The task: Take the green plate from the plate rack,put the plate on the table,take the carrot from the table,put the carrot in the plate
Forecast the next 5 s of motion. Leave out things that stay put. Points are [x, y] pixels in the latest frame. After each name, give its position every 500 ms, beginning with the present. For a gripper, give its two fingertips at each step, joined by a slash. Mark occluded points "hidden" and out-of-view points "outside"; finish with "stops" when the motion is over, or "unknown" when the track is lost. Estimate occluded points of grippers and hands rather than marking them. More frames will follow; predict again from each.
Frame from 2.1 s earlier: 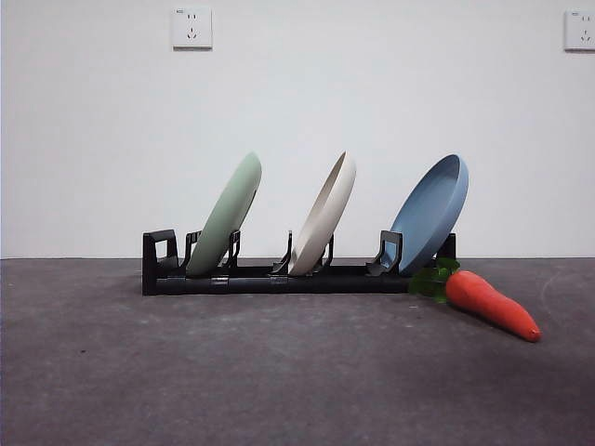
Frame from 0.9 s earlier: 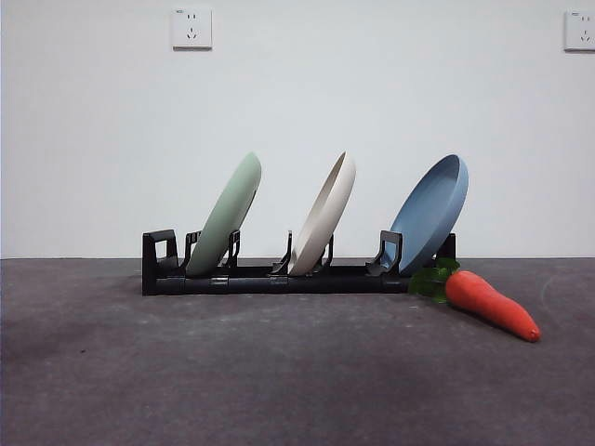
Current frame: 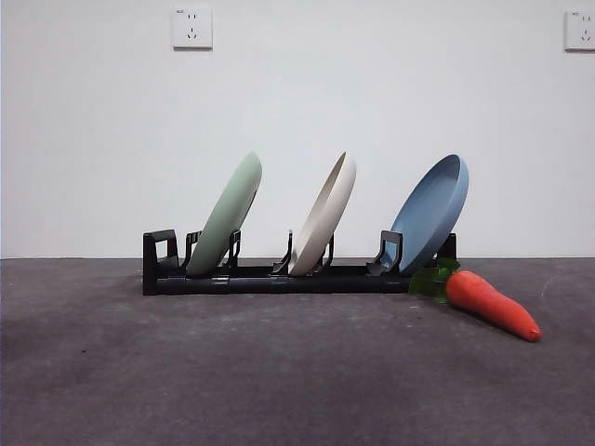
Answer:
green plate: [224, 214] [224, 214] [224, 214] [224, 214] [220, 181] [214, 130] [200, 77] [268, 225] [291, 316] [292, 322] [292, 322]
left gripper: outside [117, 73]/[173, 26] [207, 143]/[262, 127] [222, 194]/[274, 188] [226, 150]/[255, 151] [222, 87]/[240, 92] [226, 34]/[236, 43] [292, 218]/[301, 232] [301, 325]/[312, 352] [305, 325]/[323, 355] outside

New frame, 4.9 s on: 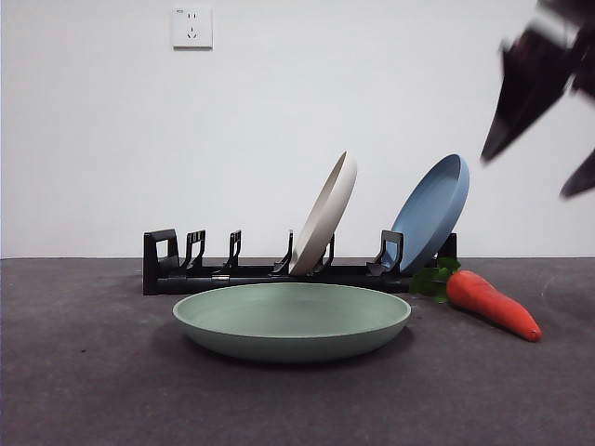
orange carrot with green leaves: [476, 298] [476, 298] [477, 298] [457, 258] [323, 226] [281, 301] stops
right gripper: [484, 160]/[562, 195] [448, 280]/[524, 290] [460, 298]/[504, 297] [444, 263]/[477, 258] [311, 231]/[345, 231] [276, 309]/[314, 307] [297, 167]/[384, 201] [472, 50]/[535, 111] [467, 0]/[525, 57] stops

